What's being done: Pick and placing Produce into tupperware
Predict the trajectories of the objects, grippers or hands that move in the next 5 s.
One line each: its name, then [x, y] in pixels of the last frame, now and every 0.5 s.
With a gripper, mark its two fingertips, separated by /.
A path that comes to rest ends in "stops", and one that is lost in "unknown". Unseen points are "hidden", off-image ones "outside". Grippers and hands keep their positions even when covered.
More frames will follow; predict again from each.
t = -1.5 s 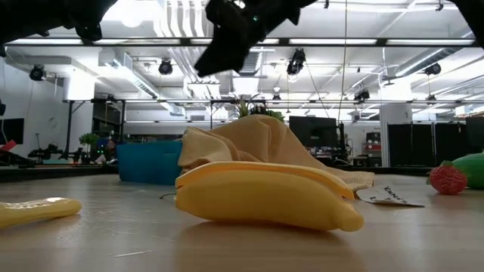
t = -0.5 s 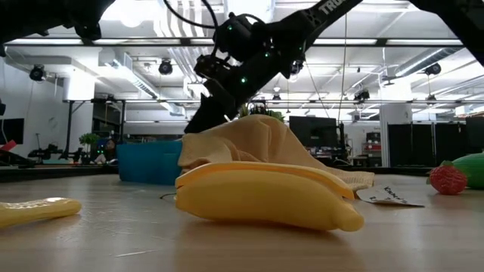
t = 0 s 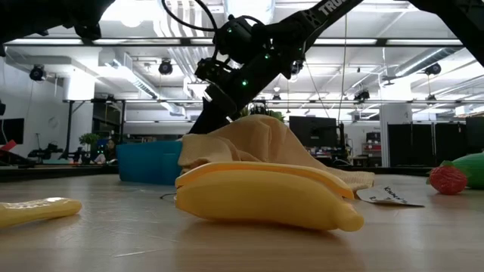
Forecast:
tan cloth: [261, 155] [258, 152] [255, 150] [243, 136] [241, 113] [261, 98] [291, 89] [321, 79] [342, 81] [363, 98] [378, 117]
robot's right gripper: [189, 137]/[193, 136] [194, 138]/[194, 138] [189, 120]/[189, 120] [197, 42]/[197, 42] outside outside outside outside outside outside outside

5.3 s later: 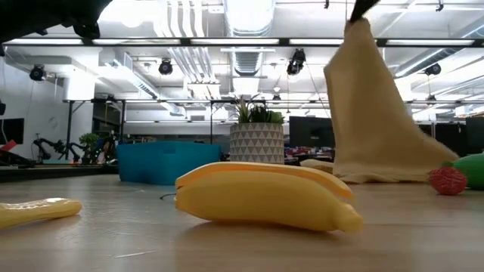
tan cloth: [374, 125] [382, 141] [382, 148] [382, 155] stops
robot's right gripper: [351, 22]/[351, 22] [353, 73]/[353, 73] [362, 116]/[362, 116] [358, 123]/[359, 123] [350, 107]/[353, 109] [331, 18]/[324, 30] outside/[320, 9] outside outside [388, 7]/[356, 36] [428, 76]/[401, 92]

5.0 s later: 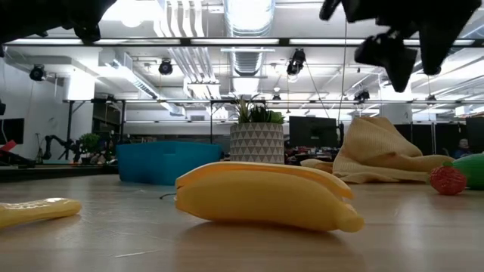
red toy strawberry: [448, 179] [448, 179] [448, 179] [442, 180] [439, 180] [439, 181] [426, 175] [377, 143] [307, 83] [273, 64] [252, 80]
robot's right gripper: [428, 76]/[401, 92] [459, 139]/[428, 145] [467, 169]/[435, 171] [453, 168]/[433, 170] [443, 168]/[433, 169] [457, 180]/[447, 181] [451, 179]/[450, 179] [379, 149]/[379, 149] [303, 92]/[303, 92] [282, 81]/[282, 81] [263, 92]/[263, 92]

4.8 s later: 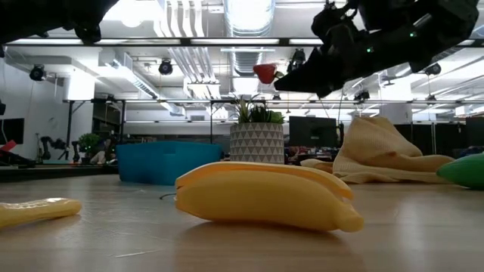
red toy strawberry: [266, 73] [229, 90] [193, 107] [163, 120] [158, 129] [158, 138] [159, 140] [158, 140] [157, 140] hidden hidden
robot's right gripper: [274, 87]/[274, 87] [235, 97]/[235, 97] [193, 115]/[193, 115] [174, 126]/[174, 126] [168, 138]/[168, 138] [171, 143]/[171, 143] [172, 144]/[172, 144] [172, 144]/[172, 144] [169, 144]/[170, 144] [164, 138]/[167, 137] [148, 71]/[149, 75]

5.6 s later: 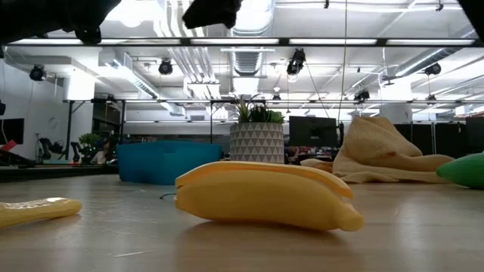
robot's right gripper: [184, 19]/[185, 24] outside outside [394, 42]/[393, 47] [451, 38]/[448, 46] [472, 45]/[467, 65] outside [479, 168]/[481, 162] outside stops

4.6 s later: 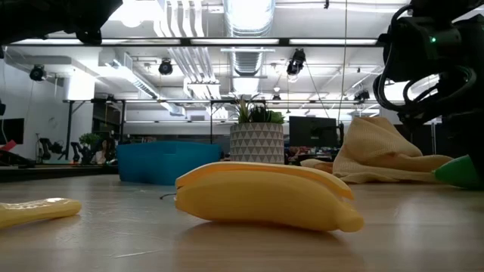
green toy vegetable: [472, 172] [471, 171] [438, 156] [350, 127] [299, 81] [261, 71] [215, 90] [192, 111] [189, 125] [187, 139] hidden
robot's right gripper: outside outside [455, 174]/[455, 170] [345, 140]/[350, 142] [292, 95]/[299, 99] [250, 72]/[255, 81] [200, 98]/[207, 104] [181, 119]/[190, 124] [181, 146]/[189, 149] [185, 155]/[193, 157] [183, 154]/[193, 156]

